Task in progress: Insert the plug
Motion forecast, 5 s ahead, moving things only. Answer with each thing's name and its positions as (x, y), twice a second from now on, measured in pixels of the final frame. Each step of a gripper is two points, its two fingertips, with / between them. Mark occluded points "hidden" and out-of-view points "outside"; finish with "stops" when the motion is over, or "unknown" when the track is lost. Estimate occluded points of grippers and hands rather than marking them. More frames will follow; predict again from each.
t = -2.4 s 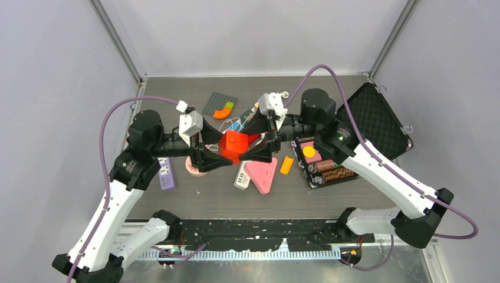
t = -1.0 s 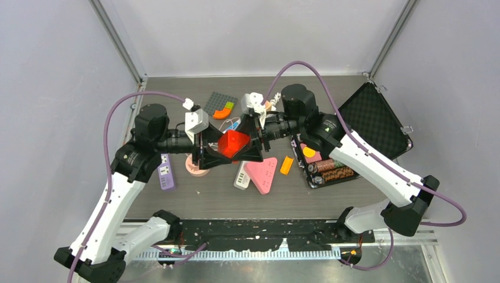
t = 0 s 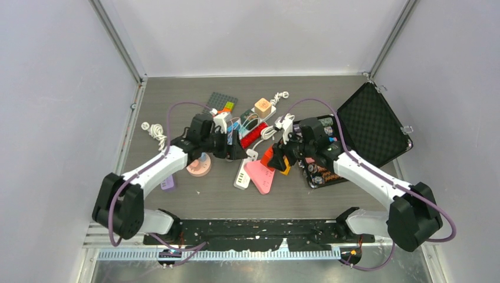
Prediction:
red cube plug adapter: (270, 157) (272, 159) (273, 161) (273, 167) (269, 171) (265, 175) stops
pink triangular power strip: (261, 174) (262, 175) (262, 176) (257, 180) (255, 181) (253, 181) stops
robot's left gripper: (234, 153)/(247, 156) (238, 166)/(253, 167) (246, 167)/(253, 167) (241, 170)/(248, 170) (239, 170)/(246, 170) stops
robot's right gripper: (268, 164)/(276, 154) (271, 164)/(280, 155) (272, 165)/(281, 156) (270, 172)/(279, 163) (266, 179)/(274, 169) (262, 182)/(269, 172) (263, 182)/(270, 172) (263, 182)/(270, 172) (258, 183)/(265, 171) stops

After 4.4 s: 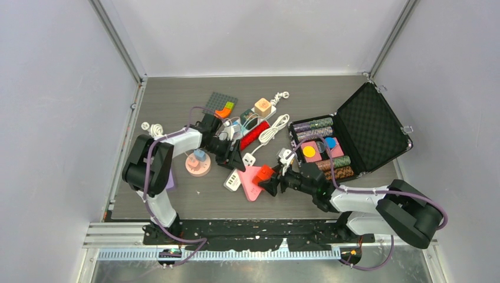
red cube plug adapter: (264, 177) (264, 178) (262, 178) (261, 178) (261, 178) (260, 179) (270, 186) (277, 191) (277, 192) (276, 191) (273, 189)
robot's left gripper: (237, 170)/(245, 170) (237, 170)/(245, 170) (236, 169)/(243, 170) (236, 170)/(244, 170) (236, 169)/(244, 170) (236, 170)/(243, 169) (236, 170)/(244, 170) (236, 170)/(244, 170) (231, 166)/(242, 168) (221, 161)/(238, 165) (209, 139)/(229, 145)
robot's right gripper: (259, 183)/(267, 172) (258, 185)/(266, 174) (255, 185)/(264, 173) (254, 187)/(263, 175) (253, 187)/(262, 176) (251, 186)/(261, 174) (246, 189)/(258, 172) (248, 179)/(264, 166) (265, 175)/(283, 164) (271, 197)/(288, 186) (274, 198)/(283, 190)

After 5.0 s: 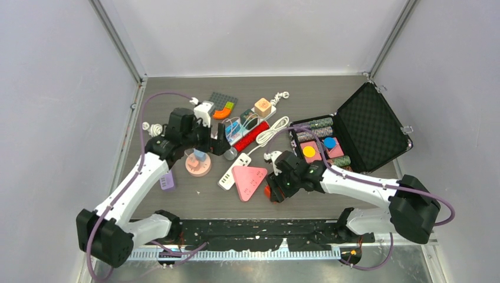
red cube plug adapter: (273, 189) (264, 180) (245, 162) (241, 157) (239, 149) (235, 141) (237, 140) (239, 139) (238, 137) (239, 136) (247, 136)
robot's left gripper: (210, 140)/(230, 146) (214, 139)/(232, 143) (236, 156)/(248, 154) (241, 160)/(247, 157) (239, 152)/(244, 144) (232, 145)/(234, 133) (236, 144)/(235, 130) (241, 143)/(236, 130) stops
robot's right gripper: (274, 198)/(284, 191) (264, 188)/(273, 177) (246, 173)/(253, 158) (244, 169)/(250, 154) (239, 165)/(249, 142) (230, 159)/(239, 136) (228, 151)/(235, 134) (233, 157)/(238, 134) (231, 154)/(236, 130) (229, 150)/(235, 129) (228, 146)/(234, 129)

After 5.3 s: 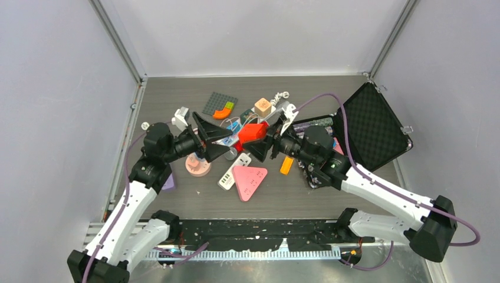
red cube plug adapter: (252, 136) (261, 162) (258, 169) (257, 175) (255, 177) stops
robot's left gripper: (229, 147)/(232, 131) (217, 168)/(234, 164) (220, 172)/(236, 170) (219, 169)/(235, 169) (225, 170)/(239, 172) stops
robot's right gripper: (243, 145)/(252, 134) (255, 169)/(266, 161) (254, 173)/(265, 166) (256, 186)/(265, 176) (250, 181)/(260, 172) (254, 186)/(263, 177) stops

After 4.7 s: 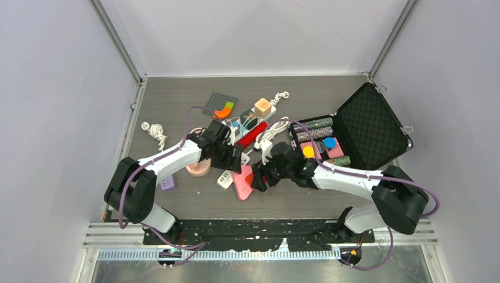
red cube plug adapter: (254, 179) (251, 179) (250, 180) (255, 178) (254, 178) (253, 178) (252, 179) (250, 180) (247, 179) (245, 176) (244, 174)
robot's right gripper: (253, 185)/(262, 176) (250, 186)/(259, 175) (249, 186)/(259, 176) (254, 185)/(264, 176) (253, 184)/(263, 176) (252, 186)/(261, 177) (251, 186)/(260, 176) (250, 186)/(259, 176) (248, 186)/(259, 176) (245, 185)/(256, 175) (240, 181)/(251, 172)

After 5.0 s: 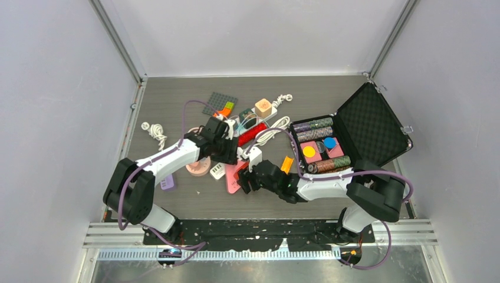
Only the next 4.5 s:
robot's right gripper: (240, 181)/(251, 172) (239, 180)/(251, 171) (239, 180)/(250, 170) (238, 178)/(249, 169) (236, 175)/(248, 166) (238, 176)/(254, 165) (234, 172)/(251, 159) (238, 178)/(253, 164) (238, 176)/(249, 166) (237, 174)/(248, 165)

